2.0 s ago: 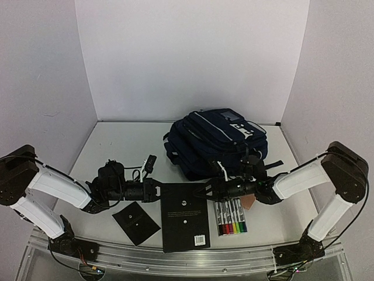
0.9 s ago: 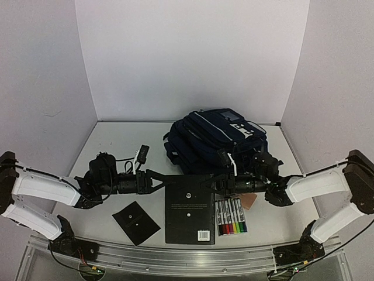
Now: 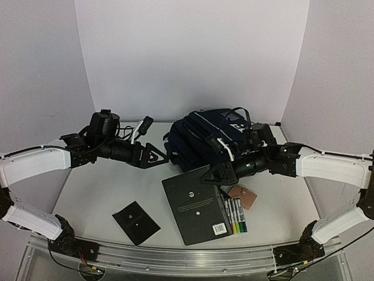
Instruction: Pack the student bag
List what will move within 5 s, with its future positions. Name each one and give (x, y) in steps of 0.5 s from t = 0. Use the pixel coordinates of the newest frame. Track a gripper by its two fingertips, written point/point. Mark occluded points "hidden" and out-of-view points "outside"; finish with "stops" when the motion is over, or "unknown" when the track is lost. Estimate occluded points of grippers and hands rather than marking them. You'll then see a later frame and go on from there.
large black notebook: (197, 204) (191, 214) (190, 213) (189, 214) (180, 200) (178, 177) (180, 153) (181, 151) (183, 151) (184, 152) (173, 147)
robot's left gripper: (157, 158)/(168, 160) (175, 172)/(177, 174) (180, 188)/(180, 189) (180, 191)/(180, 191) (169, 192)/(171, 192) (159, 161)/(160, 159) (158, 143)/(158, 142) (159, 140)/(159, 138) (163, 150)/(165, 145) (165, 158)/(166, 156) (157, 152)/(157, 151)
robot's right gripper: (201, 181)/(202, 180) (192, 188)/(192, 187) (191, 187)/(191, 186) (190, 186)/(191, 186) (194, 175)/(204, 170) (214, 156)/(227, 158) (210, 155)/(216, 162) (207, 149)/(207, 150) (206, 143)/(206, 145) (208, 145)/(208, 147) (207, 140)/(210, 147)

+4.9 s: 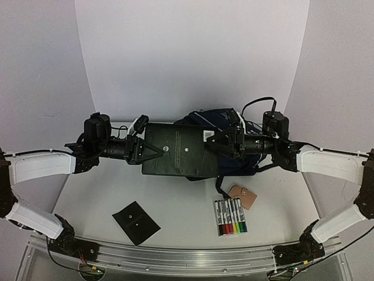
large black notebook: (181, 150) (140, 136) (139, 138) (139, 140) (140, 140) (141, 140) (142, 139) (151, 133) (168, 128) (173, 132) (180, 130)
navy blue backpack: (216, 145) (216, 145) (216, 145) (218, 144) (220, 143) (221, 142) (222, 142) (220, 141) (212, 144) (206, 147) (204, 147)
robot's left gripper: (161, 153)/(162, 152) (126, 140)/(127, 137) (126, 142)/(127, 139) (126, 144)/(127, 141) (127, 144)/(127, 141) (127, 144)/(128, 141) (127, 144)/(128, 141) (138, 140)/(138, 137) (152, 128)/(153, 125) (164, 131)/(165, 128) (181, 130)/(183, 127)
robot's right gripper: (208, 141)/(209, 147) (211, 126)/(227, 125) (198, 141)/(219, 130) (208, 136)/(223, 128) (211, 133)/(227, 128) (210, 131)/(230, 126) (212, 129)/(230, 126) (217, 123)/(218, 123) (208, 112)/(209, 112) (206, 111)/(207, 111) (197, 114)/(199, 114)

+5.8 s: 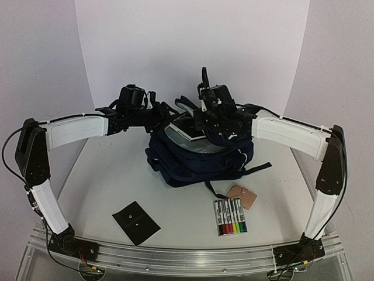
large black notebook: (193, 127) (202, 124) hidden hidden hidden hidden hidden hidden hidden hidden hidden
navy blue backpack: (201, 149) (201, 150) (200, 156) stops
robot's left gripper: (169, 123)/(178, 114) (165, 129)/(176, 121) (151, 126)/(163, 118) (140, 143)/(155, 135) (118, 178)/(134, 167) (111, 177)/(128, 164) (111, 175)/(127, 162) (108, 171)/(124, 158) stops
robot's right gripper: (199, 115)/(201, 115) (199, 117)/(201, 117) (198, 121)/(214, 119) (190, 138)/(209, 134) (142, 214)/(160, 202) (131, 229)/(150, 215) (136, 229)/(151, 219) (143, 222)/(147, 219) (145, 222)/(157, 213) (113, 232)/(132, 215) (122, 231)/(132, 222)

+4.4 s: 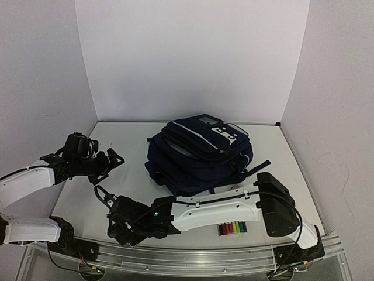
small black notebook: (130, 225) (132, 223) (135, 214) (146, 207) (152, 196) (149, 192) (142, 176) (135, 144) (138, 122) (146, 121) (160, 121)
robot's left gripper: (107, 174)/(123, 161) (107, 174)/(123, 160) (107, 172)/(122, 158) (111, 190)/(124, 175) (124, 195)/(134, 179) (134, 189)/(135, 187) (124, 165)/(124, 164) (114, 130)/(114, 130) (111, 113)/(111, 113) (114, 115)/(114, 115) (122, 137)/(127, 124)
robot's right gripper: (115, 231)/(133, 214) (120, 233)/(132, 221) (131, 219)/(131, 219) (145, 210)/(146, 210) (143, 205)/(144, 205) (143, 203)/(143, 203) (132, 188)/(155, 179) (153, 146)/(171, 153) (143, 140)/(155, 147) (148, 133)/(151, 135) (170, 121)/(171, 121)

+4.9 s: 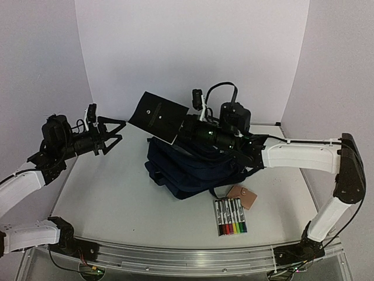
small black notebook: (159, 117) (163, 137) (164, 143) (151, 140) (132, 135) (131, 137) (139, 138) (157, 135) (177, 131) hidden hidden
robot's left gripper: (121, 136)/(125, 123) (136, 147)/(140, 138) (146, 142)/(146, 139) (138, 137)/(138, 137) (120, 134)/(120, 134) (118, 136)/(118, 136) (126, 137)/(126, 136) (145, 134)/(145, 134) (166, 129)/(166, 129) (180, 127)/(180, 127) (187, 130)/(188, 128)
robot's right gripper: (166, 122)/(166, 122) (174, 141)/(174, 141) (174, 145)/(174, 145) (181, 144)/(191, 143) (182, 145)/(203, 133) (185, 147)/(206, 135) (195, 133)/(196, 133) (198, 124)/(199, 124) (196, 123)/(197, 123) (193, 126)/(194, 125) (193, 125)/(194, 125)

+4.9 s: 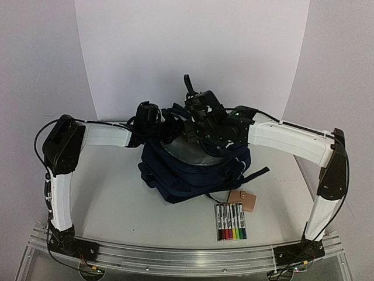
navy blue backpack: (195, 158) (194, 155) (194, 153) (193, 151) (192, 149) stops
pack of colored markers: (230, 222) (230, 222) (230, 222) (230, 222) (230, 222) (230, 222) (230, 222) (230, 222) (224, 225) (220, 227) (218, 227)
robot's left gripper: (187, 128)/(187, 128) (177, 129)/(185, 120) (149, 136)/(162, 123) (153, 152)/(166, 141) (149, 158)/(162, 149) (173, 181)/(187, 177) (203, 195)/(214, 195) (208, 213)/(217, 213) (214, 213)/(217, 212) (206, 212)/(211, 211) (195, 213)/(204, 210)
robot's right gripper: (193, 125)/(194, 125) (194, 126)/(195, 125) (190, 122)/(191, 122) (171, 119)/(189, 115) (206, 139)/(229, 139) (227, 201)/(244, 202) (231, 210)/(245, 213) (232, 209)/(244, 212) (226, 210)/(232, 212) (227, 207)/(227, 207) (224, 209)/(229, 210)

